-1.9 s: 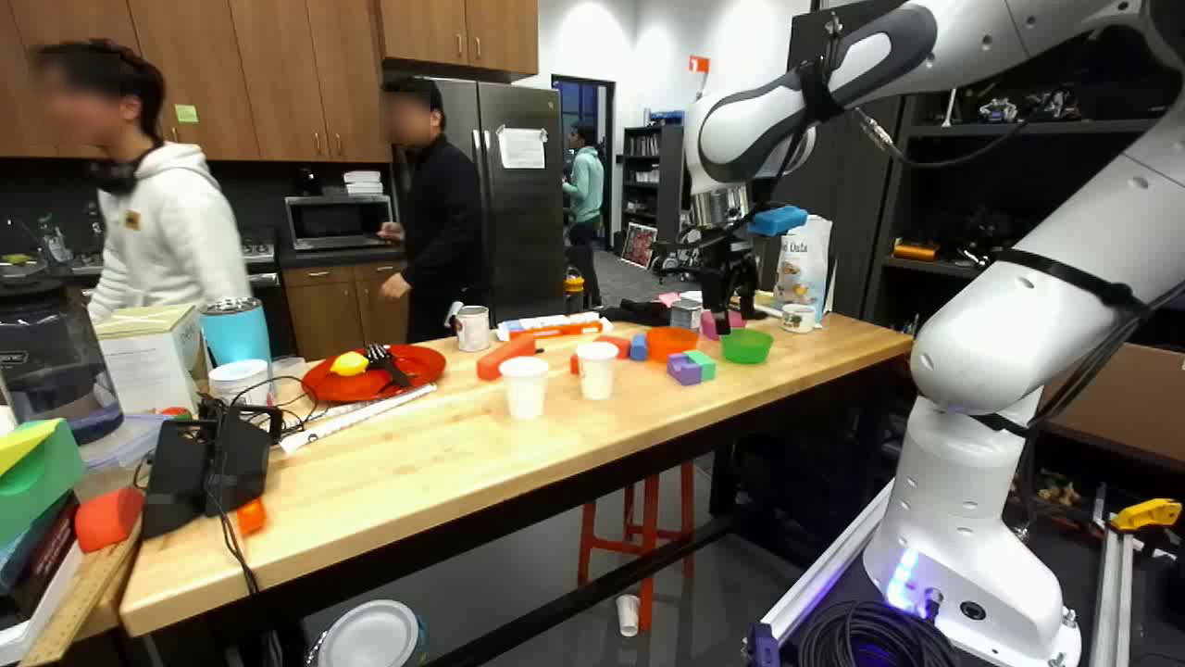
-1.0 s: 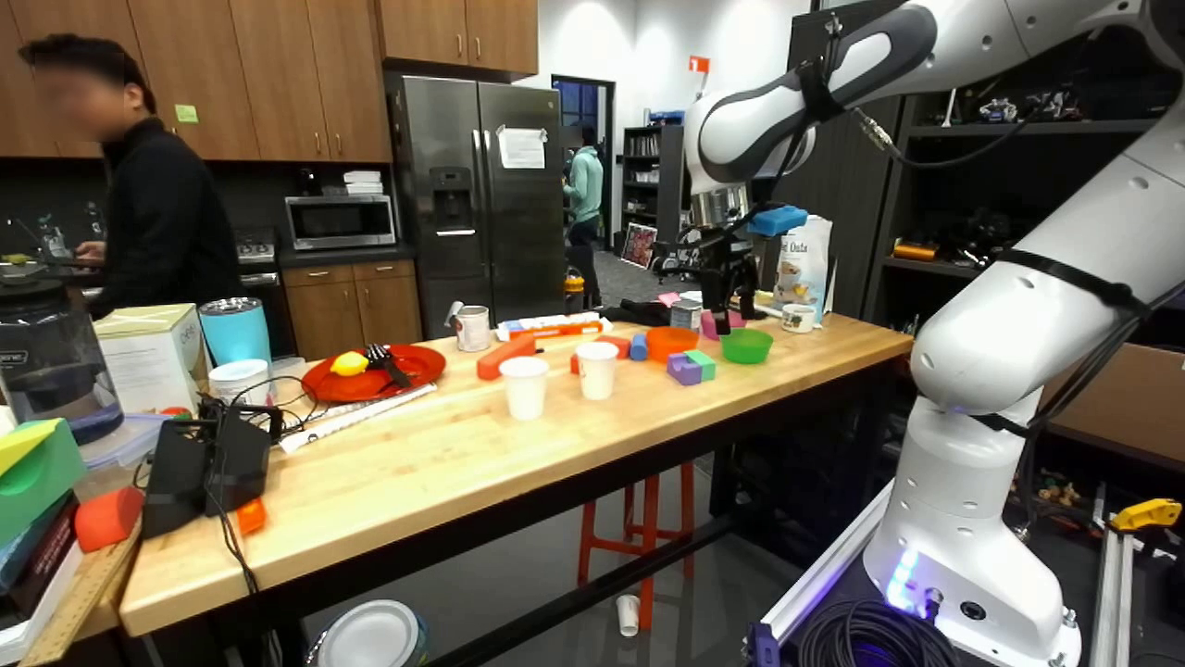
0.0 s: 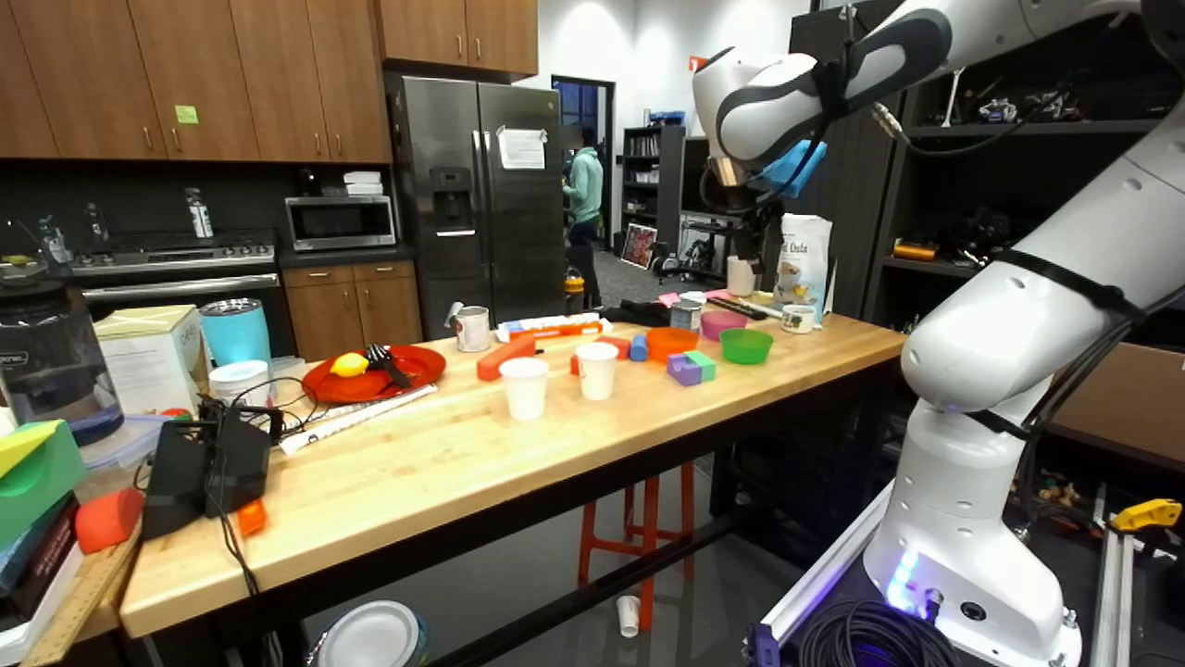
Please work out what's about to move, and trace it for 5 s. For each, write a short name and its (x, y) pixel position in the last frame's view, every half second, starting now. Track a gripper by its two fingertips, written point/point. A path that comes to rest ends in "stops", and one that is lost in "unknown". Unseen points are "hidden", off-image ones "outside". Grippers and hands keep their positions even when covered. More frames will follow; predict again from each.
gripper: (778, 246)/(760, 273) (756, 248)/(737, 273) (734, 264)/(716, 288) (725, 265)/(708, 290) (711, 206)/(700, 234) (689, 168)/(686, 196) (646, 186)/(653, 208) (625, 218)/(640, 231) (596, 260)/(614, 266) (585, 294)/(601, 292) (579, 299)/(593, 294)

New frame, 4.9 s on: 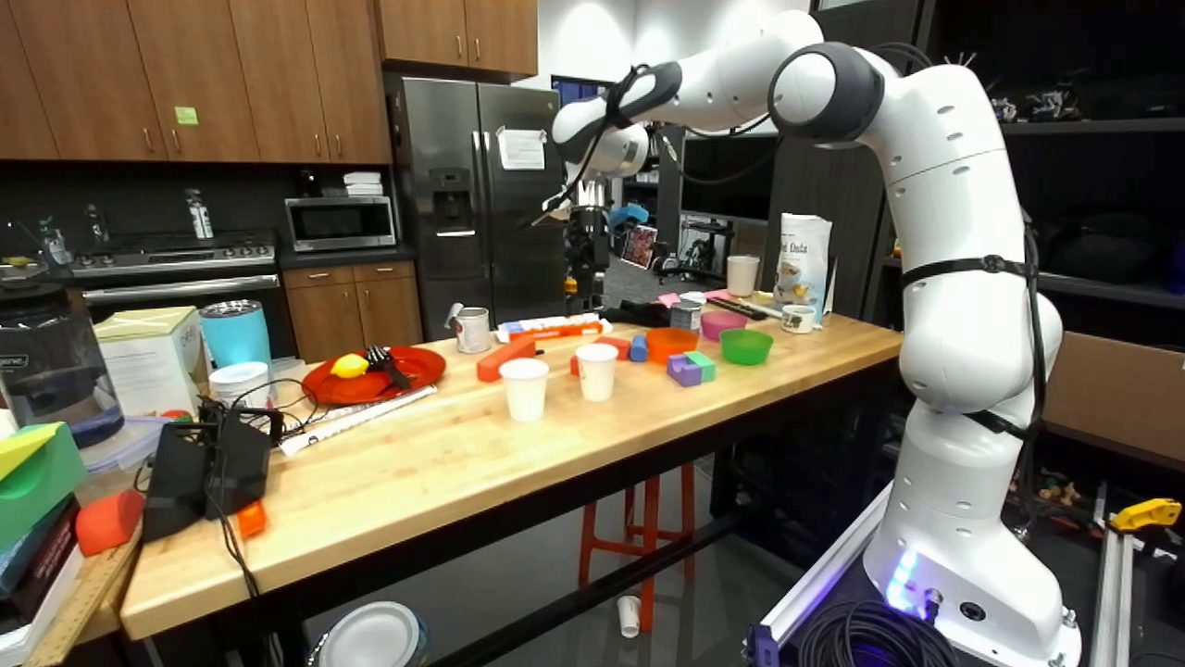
gripper: (584, 300)/(598, 295) (576, 299)/(587, 293) (576, 300)/(587, 294) (573, 322)/(585, 314) (568, 331)/(581, 321) (563, 329)/(575, 322) (559, 326)/(570, 326) (550, 318)/(568, 323) (526, 312)/(553, 321) (517, 323)/(548, 332) (523, 333)/(557, 338)

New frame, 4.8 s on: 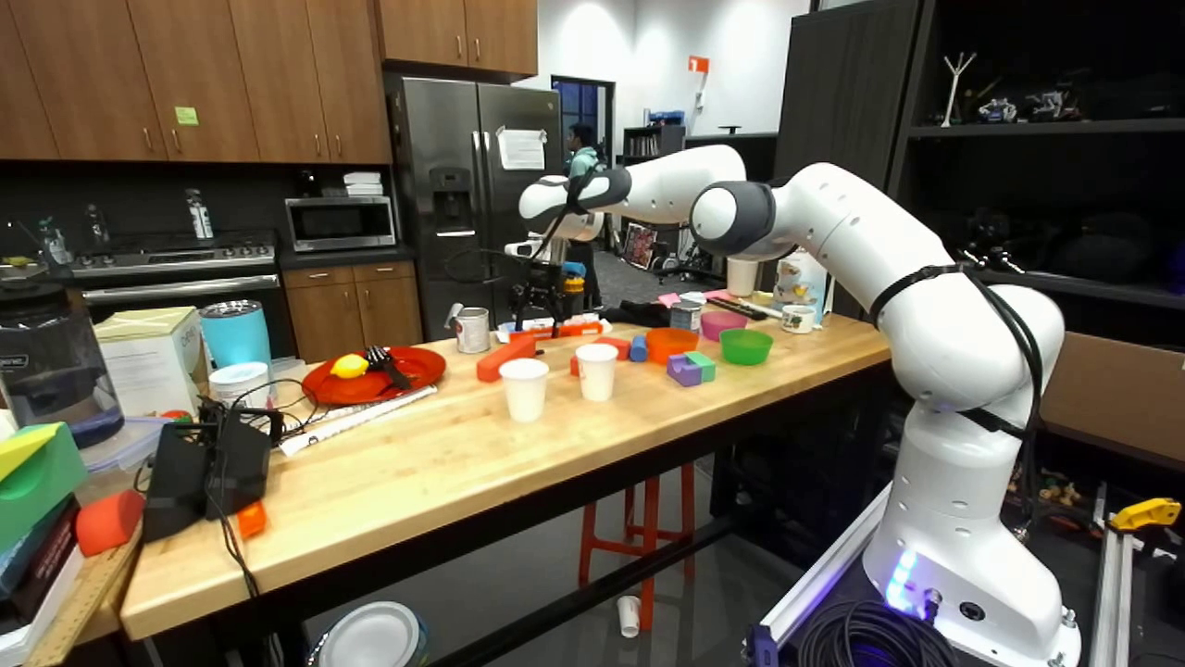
long red foam block: (506, 358) (506, 358) (506, 358) (506, 358) (506, 358) (506, 358) (507, 358) (512, 360) (508, 355) (509, 344) (519, 330)
gripper: (520, 330)/(554, 337) (525, 335)/(561, 338) (522, 332)/(559, 335) (521, 333)/(559, 337) (513, 330)/(550, 337) (513, 339)/(551, 344) (514, 345)/(547, 349) (518, 347)/(535, 350) (514, 346)/(531, 350) (519, 322)/(533, 327) (530, 298)/(541, 302)

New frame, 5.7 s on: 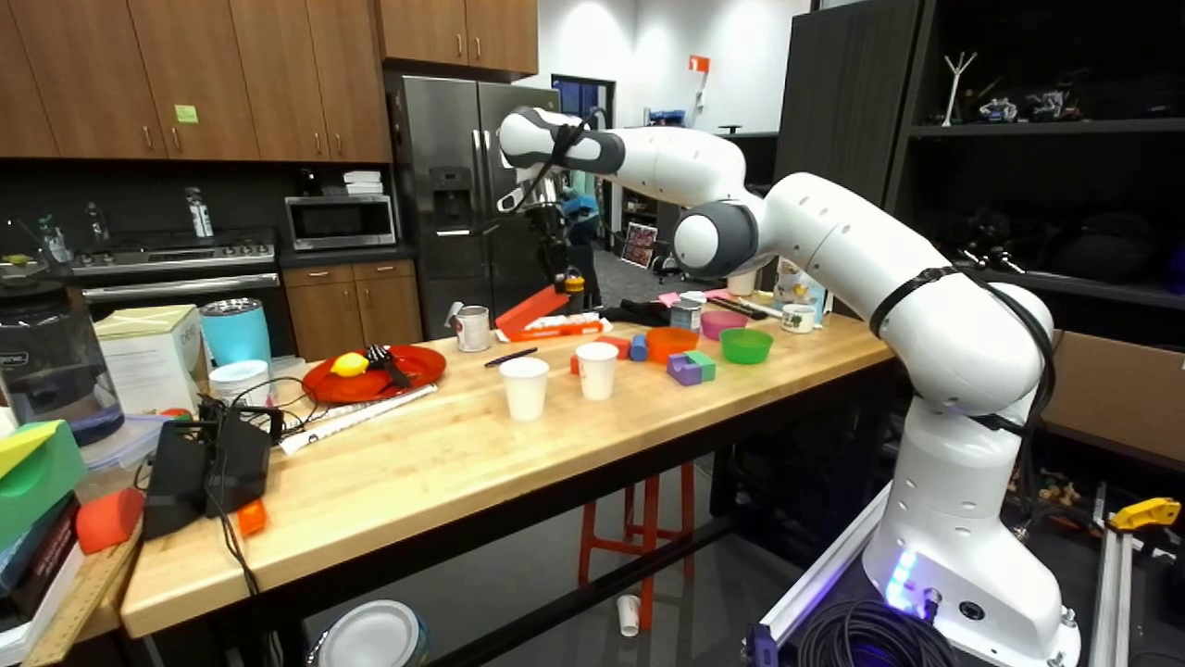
long red foam block: (533, 311) (572, 295) (611, 278) (626, 271) (629, 271) (622, 276) (604, 285) (607, 306) (612, 331) (598, 349) (594, 352)
gripper: (557, 293)/(562, 293) (600, 275)/(601, 271) (637, 248)/(631, 240) (648, 238)/(641, 228) (652, 239)/(646, 227) (650, 239)/(642, 228) (628, 253)/(619, 244) (628, 277)/(620, 267) (636, 302)/(626, 291) (633, 304)/(614, 282) (630, 298)/(611, 276)

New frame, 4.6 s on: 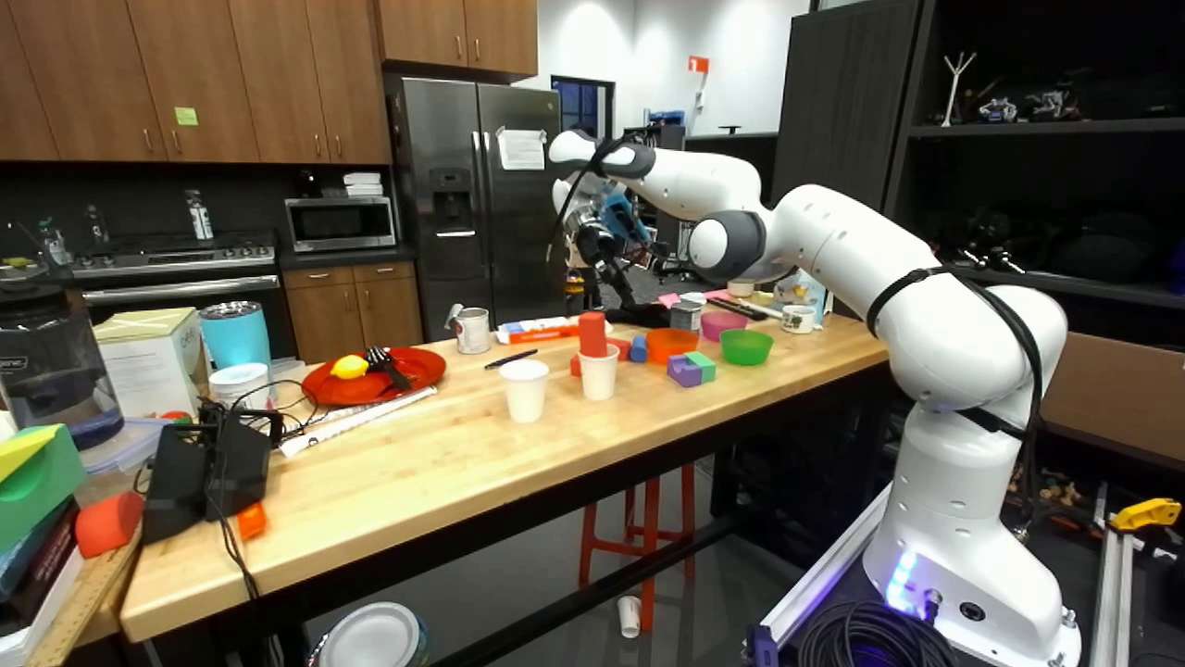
gripper: (632, 303)/(613, 281) (630, 296)/(612, 274) (622, 297)/(607, 274) (605, 300)/(594, 275) (589, 324)/(584, 298) (583, 325)/(577, 300) stops

